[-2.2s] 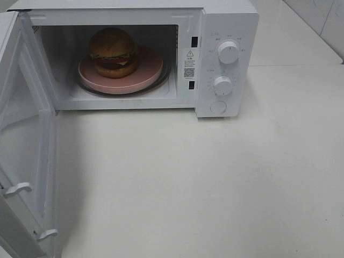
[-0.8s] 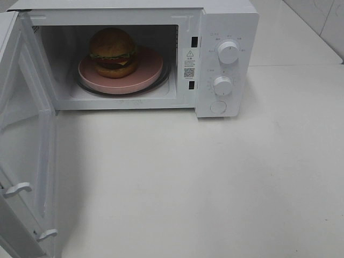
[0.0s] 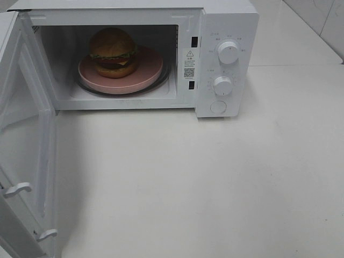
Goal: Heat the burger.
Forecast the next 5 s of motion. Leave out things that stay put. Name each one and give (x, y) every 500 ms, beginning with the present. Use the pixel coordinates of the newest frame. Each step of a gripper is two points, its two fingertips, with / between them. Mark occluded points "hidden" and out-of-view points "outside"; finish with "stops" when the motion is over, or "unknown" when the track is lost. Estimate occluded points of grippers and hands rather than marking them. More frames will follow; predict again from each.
white microwave door: (24, 139) (24, 139) (24, 139) (24, 139) (24, 139) (29, 136) (51, 126) (80, 112) (106, 93) (110, 79) (110, 69)
left gripper: outside outside outside outside outside outside outside outside (87, 87)/(89, 91) (125, 68)/(128, 71) (162, 48)/(165, 51)

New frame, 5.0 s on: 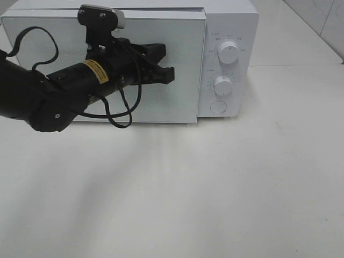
left gripper: (162, 48)/(165, 51) (177, 65)/(182, 69) (192, 82)/(199, 86) (156, 90)/(163, 94) (87, 92)/(92, 96) (18, 94)/(20, 98) outside outside outside outside outside

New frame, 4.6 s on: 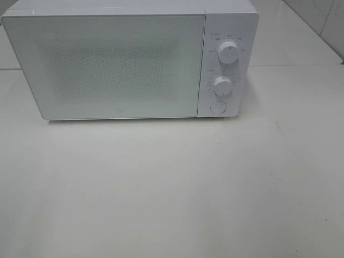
right gripper: outside outside outside outside outside outside outside outside outside (284, 98)/(330, 98) (261, 95)/(307, 96)

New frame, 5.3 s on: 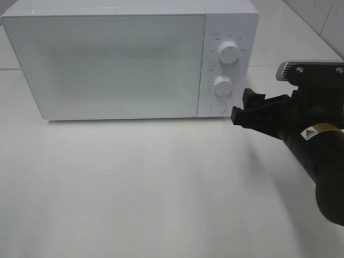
right gripper: (248, 94)/(294, 95) (230, 89)/(273, 90) (215, 86)/(257, 87) (203, 84)/(242, 85) (202, 83)/(240, 84) (208, 84)/(236, 85) (214, 85)/(231, 85) (216, 82)/(230, 88) (219, 79)/(226, 91) (221, 78)/(222, 93) (223, 77)/(221, 94)

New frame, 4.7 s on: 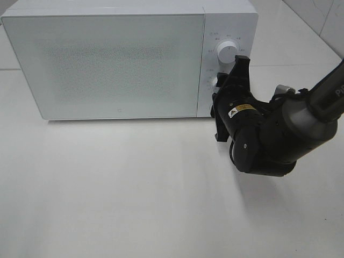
right gripper: (223, 77)/(221, 94) (223, 77)/(220, 95) (218, 70)/(216, 104) (201, 81)/(213, 117) (182, 112)/(196, 104) (206, 140)/(217, 119) (237, 158)/(251, 131) (297, 172)/(327, 143) outside outside outside

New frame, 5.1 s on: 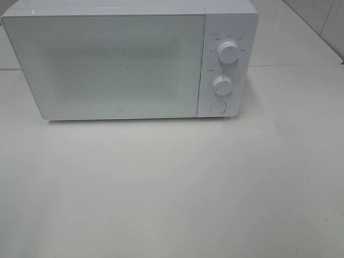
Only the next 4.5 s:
right gripper: outside outside outside outside outside (320, 48)/(343, 47) (300, 42)/(343, 41) (308, 54)/(343, 56) (285, 78)/(327, 79) (244, 94)/(290, 95)

